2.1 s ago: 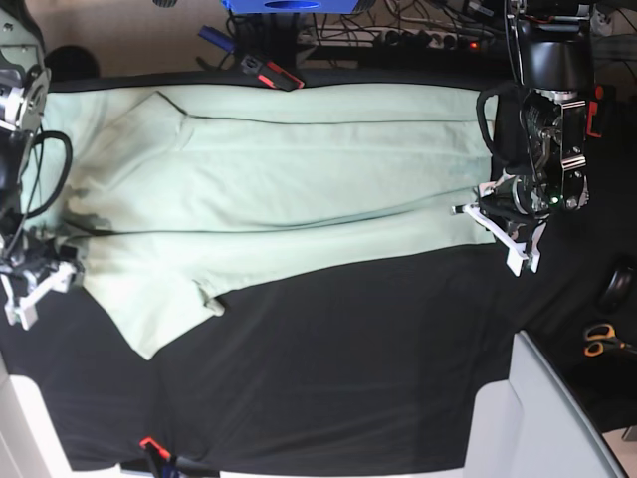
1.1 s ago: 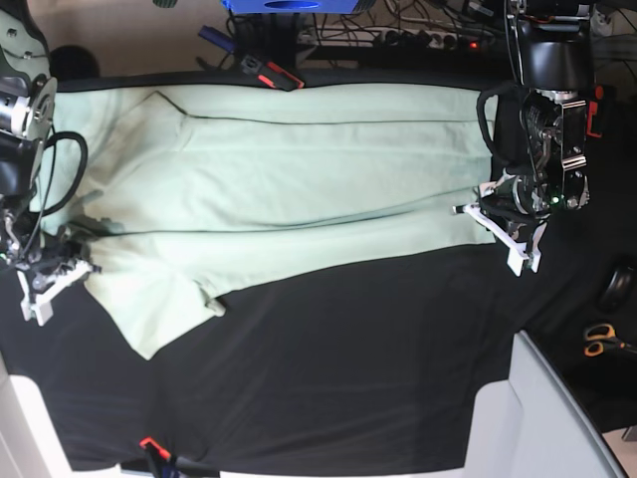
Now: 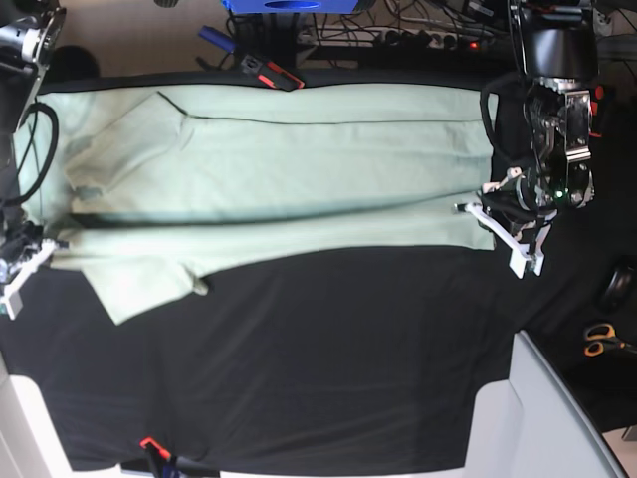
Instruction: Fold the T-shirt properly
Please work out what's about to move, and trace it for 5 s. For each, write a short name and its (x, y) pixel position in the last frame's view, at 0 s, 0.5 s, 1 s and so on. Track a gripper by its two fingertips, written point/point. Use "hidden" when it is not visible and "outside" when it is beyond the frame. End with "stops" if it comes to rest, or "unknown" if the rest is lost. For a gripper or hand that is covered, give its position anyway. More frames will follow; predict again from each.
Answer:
light green T-shirt: (247, 179) (247, 174) (247, 171) stops
robot's left gripper: (481, 215)/(480, 215) (486, 206)/(484, 206) (487, 200)/(485, 200) (480, 197)/(478, 197) (479, 181)/(478, 181) (478, 182)/(476, 181) (490, 186)/(464, 183) (549, 216)/(521, 217) (563, 134)/(562, 134) stops
robot's right gripper: (49, 262)/(48, 262) (49, 237)/(48, 237) (61, 214)/(60, 214) (57, 196)/(56, 196) (58, 197)/(57, 197) (59, 196)/(58, 196) (70, 189)/(48, 189) (44, 223)/(18, 220) (106, 274)/(78, 274) (133, 282)/(100, 282) (120, 281)/(119, 281)

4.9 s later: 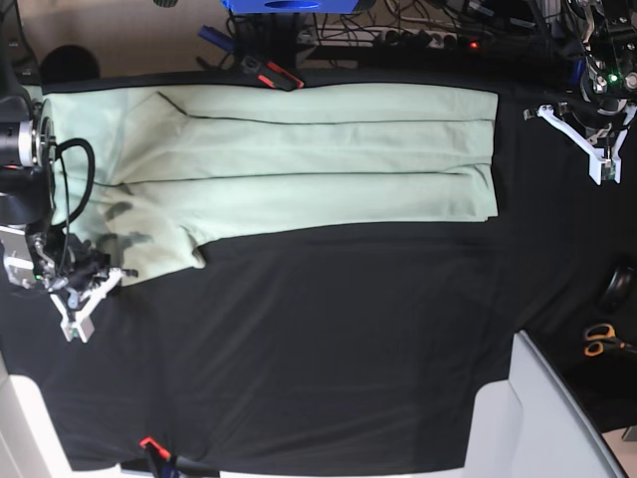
robot's left gripper: (566, 132)/(565, 132) (564, 134)/(563, 134) (564, 151)/(563, 151) (564, 145)/(563, 145) (564, 148)/(563, 148) (564, 149)/(563, 149) (565, 149)/(565, 149) (566, 147)/(565, 148) (565, 148)/(565, 148) (564, 154)/(555, 156) (539, 161)/(511, 162)
robot's right gripper: (120, 281)/(119, 281) (110, 266)/(108, 267) (114, 214)/(112, 214) (129, 161)/(127, 161) (131, 128)/(130, 128) (143, 137)/(133, 141) (143, 150)/(113, 160) (189, 175)/(189, 176) (195, 179)/(195, 179) (186, 189)/(186, 189) (185, 174)/(184, 174)

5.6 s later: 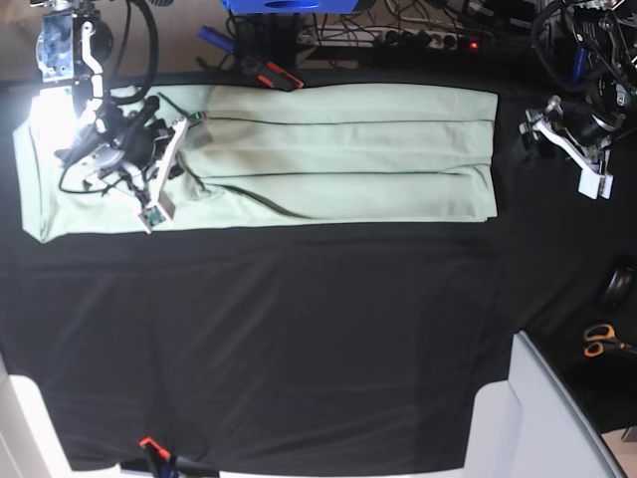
light green T-shirt: (254, 157) (254, 157) (254, 157) (254, 157) (254, 157) (254, 157) (254, 157) (254, 156) (244, 155) (226, 157) (209, 157)
robot's left gripper: (539, 159)/(513, 157) (529, 146)/(488, 149) (509, 159)/(467, 163) (486, 166)/(442, 167) (462, 165)/(432, 167) (454, 160)/(436, 161) (450, 164)/(434, 166) (443, 166)/(442, 166) (430, 164)/(428, 164) (361, 156)/(358, 156) (328, 163)/(326, 162)
robot's right gripper: (179, 166)/(179, 166) (186, 152)/(185, 153) (186, 152)/(186, 153) (187, 152)/(186, 152) (187, 152)/(186, 152) (187, 152)/(187, 152) (189, 140)/(189, 140) (188, 139)/(188, 139) (187, 147)/(187, 148) stops

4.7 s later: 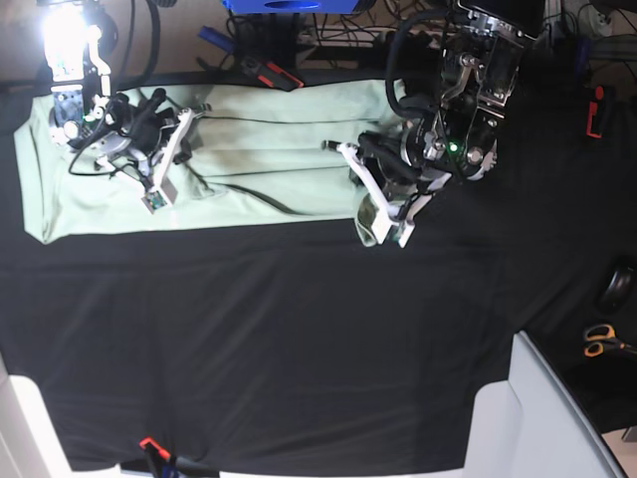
light green T-shirt: (219, 157) (202, 157) (191, 157) (185, 157) (183, 157) stops
robot's left gripper: (355, 164)/(352, 163) (309, 166)/(306, 165) (271, 167)/(269, 166) (248, 167)/(246, 167) (239, 164)/(237, 163) (238, 176)/(235, 176) (229, 171)/(227, 170) (220, 168)/(198, 158) (302, 218)/(289, 214) (517, 146)/(517, 146) (553, 87)/(553, 87)
robot's right gripper: (187, 150)/(186, 151) (187, 150)/(186, 151) (187, 151)/(186, 151) (182, 153)/(182, 153) (139, 176)/(139, 176) (140, 175)/(139, 175) (141, 174)/(140, 174) (140, 174)/(139, 174) (160, 163)/(159, 164) (257, 151)/(257, 151) (288, 138)/(261, 162)

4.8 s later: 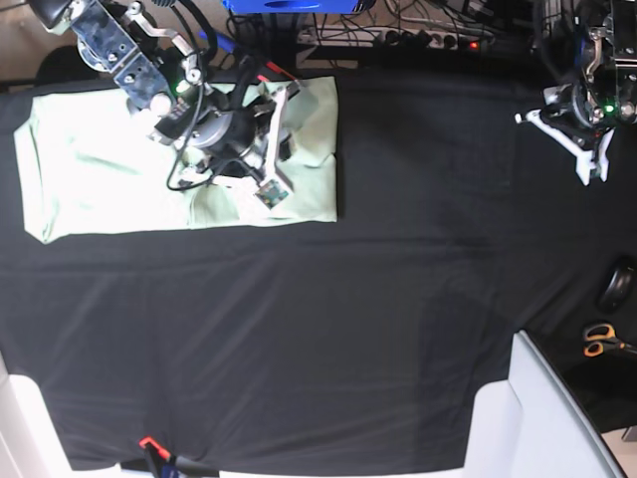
robot's left gripper: (548, 111)/(548, 111) (547, 87)/(547, 87) (546, 88)/(546, 88) (546, 87)/(546, 87) (476, 105)/(475, 105) (390, 112)/(390, 112) (354, 143)/(354, 142) (325, 145)/(325, 145) (300, 144)/(300, 144) (297, 138)/(296, 138) (263, 132)/(263, 132)
robot's right gripper: (282, 151)/(269, 161) (283, 140)/(256, 165) (293, 137)/(267, 161) (302, 138)/(276, 162) (266, 192)/(265, 192) (150, 207)/(150, 208) (169, 194)/(168, 194) (145, 190)/(144, 190) (143, 183)/(142, 183) (143, 178)/(143, 178) (143, 176)/(142, 176)

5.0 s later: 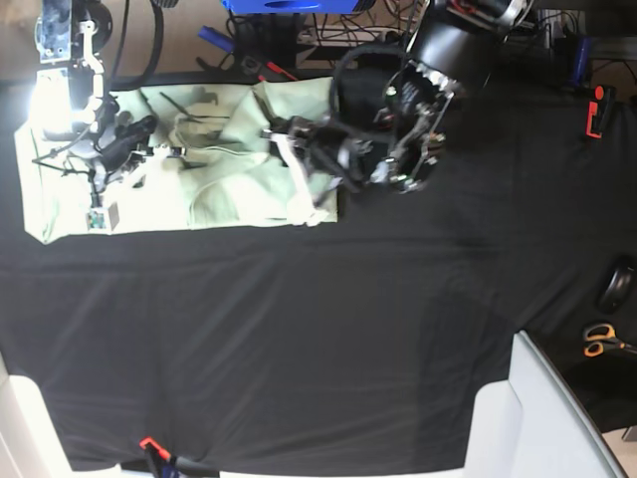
light green T-shirt: (179, 156) (179, 156) (179, 156) (179, 156) (179, 156) (179, 156) (179, 157) (179, 159) (205, 166) (249, 173) (279, 172)
robot's left gripper: (263, 132)/(263, 132) (230, 125)/(230, 125) (214, 128)/(214, 128) (326, 202)/(325, 202) (406, 151)/(383, 143) (343, 137)/(321, 135) (299, 131)/(277, 128) (288, 147)/(286, 147) (314, 177)/(312, 177) (375, 183)/(373, 184) (410, 181)/(407, 181)
robot's right gripper: (143, 176)/(142, 176) (88, 184)/(88, 184) (72, 182)/(71, 182) (92, 184)/(91, 184) (114, 176)/(113, 176) (105, 172)/(104, 172) (103, 170)/(102, 170) (103, 170)/(102, 170) (103, 175)/(102, 175) (102, 176)/(102, 176) (108, 182)/(107, 182)

